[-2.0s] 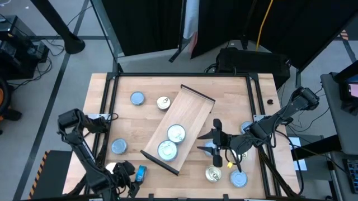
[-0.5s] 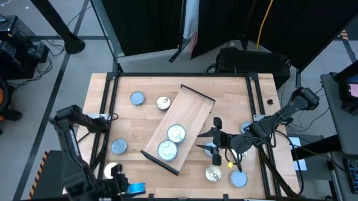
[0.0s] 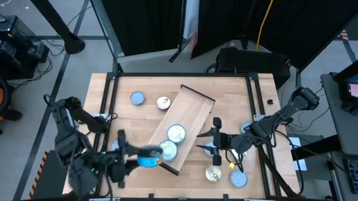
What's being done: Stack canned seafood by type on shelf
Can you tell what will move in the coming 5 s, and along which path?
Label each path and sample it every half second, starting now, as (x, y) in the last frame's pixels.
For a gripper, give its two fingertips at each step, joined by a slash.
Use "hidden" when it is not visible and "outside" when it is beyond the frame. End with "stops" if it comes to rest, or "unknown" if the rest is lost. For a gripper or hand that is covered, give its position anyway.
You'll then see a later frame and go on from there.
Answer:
blue-labelled tuna can: (150, 156) (169, 125) (174, 129) (178, 133) stops
robot's left gripper: (151, 151)/(150, 158) (169, 121)/(167, 128) (176, 126)/(172, 131) (178, 128)/(173, 131) (179, 127)/(174, 129) (179, 126)/(174, 128) (182, 125)/(172, 128) (183, 124)/(171, 127) (180, 124)/(168, 127) (175, 116)/(165, 124) (154, 114)/(155, 128)
robot's right gripper: (196, 145)/(196, 137) (199, 142)/(199, 134) (198, 129)/(200, 121) (197, 122)/(199, 115) (197, 122)/(199, 114) (197, 122)/(199, 114) (197, 122)/(199, 114) (197, 122)/(199, 114) (197, 122)/(199, 114) (198, 122)/(199, 115) (213, 129)/(213, 121)

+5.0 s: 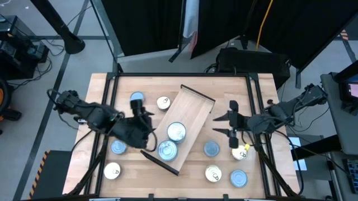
robot's left gripper: (154, 114)/(155, 128) (142, 121)/(147, 132) (138, 125)/(143, 137) (138, 129)/(144, 140) (140, 130)/(145, 141) stops
robot's right gripper: (213, 129)/(213, 121) (217, 143)/(218, 136) (218, 151)/(219, 150) (219, 152)/(219, 152) (220, 152)/(220, 152) (219, 152)/(219, 152) (217, 150)/(217, 150) (217, 150)/(217, 150) (220, 151)/(220, 151) (228, 152)/(228, 152) (223, 154)/(220, 147)

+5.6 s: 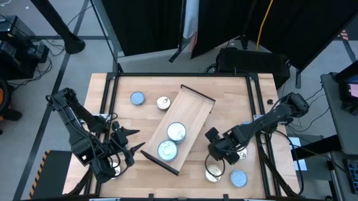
silver-topped can: hidden hidden (213, 156) (203, 134) (194, 117) (190, 119) (190, 118) (190, 118) (189, 118) (187, 119) (186, 120)
robot's left gripper: (140, 131)/(146, 142) (142, 127)/(147, 138) (144, 121)/(150, 132) (142, 113)/(148, 124) (142, 113)/(148, 125) (142, 114)/(148, 125) (142, 114)/(148, 125) (142, 114)/(148, 125) (142, 108)/(149, 118) (142, 107)/(149, 117) (140, 100)/(148, 109)
robot's right gripper: (219, 153)/(213, 146) (216, 152)/(213, 148) (216, 159)/(213, 154) (203, 119)/(204, 114) (195, 117)/(196, 113) (189, 119)/(191, 115) (188, 119)/(192, 109) (193, 112)/(197, 101) (198, 115)/(199, 112) (196, 113)/(196, 113) (195, 117)/(195, 117)

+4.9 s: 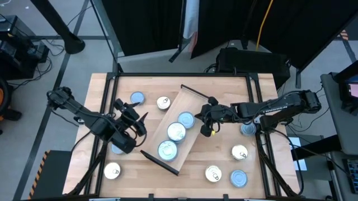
robot's left gripper: (140, 102)/(148, 112) (130, 86)/(137, 92) (135, 88)/(135, 88) (134, 94)/(134, 94) (133, 92)/(133, 92) (130, 93)/(130, 93) (130, 95)/(130, 95) (130, 95)/(130, 95) (137, 95)/(137, 95) (135, 99)/(136, 99) (135, 100)/(136, 100)
robot's right gripper: (195, 116)/(195, 116) (200, 114)/(200, 114) (205, 120)/(205, 120) (205, 119)/(205, 119) (204, 111)/(204, 111) stops

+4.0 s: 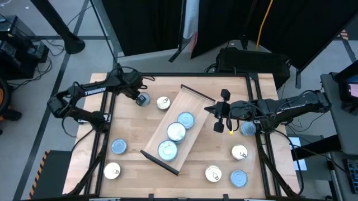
robot's left gripper: (137, 95)/(137, 95) (135, 99)/(136, 99) (135, 100)/(136, 100) (138, 102)/(138, 102) (138, 103)/(138, 103) (139, 102)/(139, 102) (137, 104)/(137, 104) (135, 109)/(135, 109) (142, 111)/(142, 111) (133, 94)/(133, 95) (126, 101)/(126, 101)

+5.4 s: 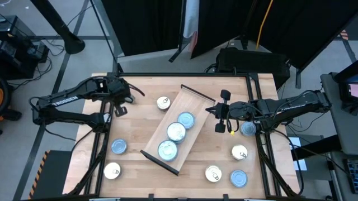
silver-topped can: (130, 99) (133, 100) hidden hidden hidden hidden (141, 100) (159, 94) (179, 105) (185, 114) (187, 117)
robot's left gripper: (124, 99)/(124, 100) (128, 102)/(128, 107) (134, 96)/(131, 105) (132, 93)/(128, 101) (129, 93)/(125, 100) (130, 94)/(128, 98) (137, 95)/(137, 100) (152, 87)/(151, 92) (176, 101)/(175, 105) (182, 109)/(182, 112) (184, 113)/(183, 116)
robot's right gripper: (205, 109)/(205, 109) (206, 110)/(206, 110) (206, 112)/(206, 112) (206, 113)/(206, 113) (206, 113)/(206, 113) (206, 113)/(206, 113) (204, 111)/(204, 111) (200, 119)/(200, 118) (204, 121)/(204, 119) stops

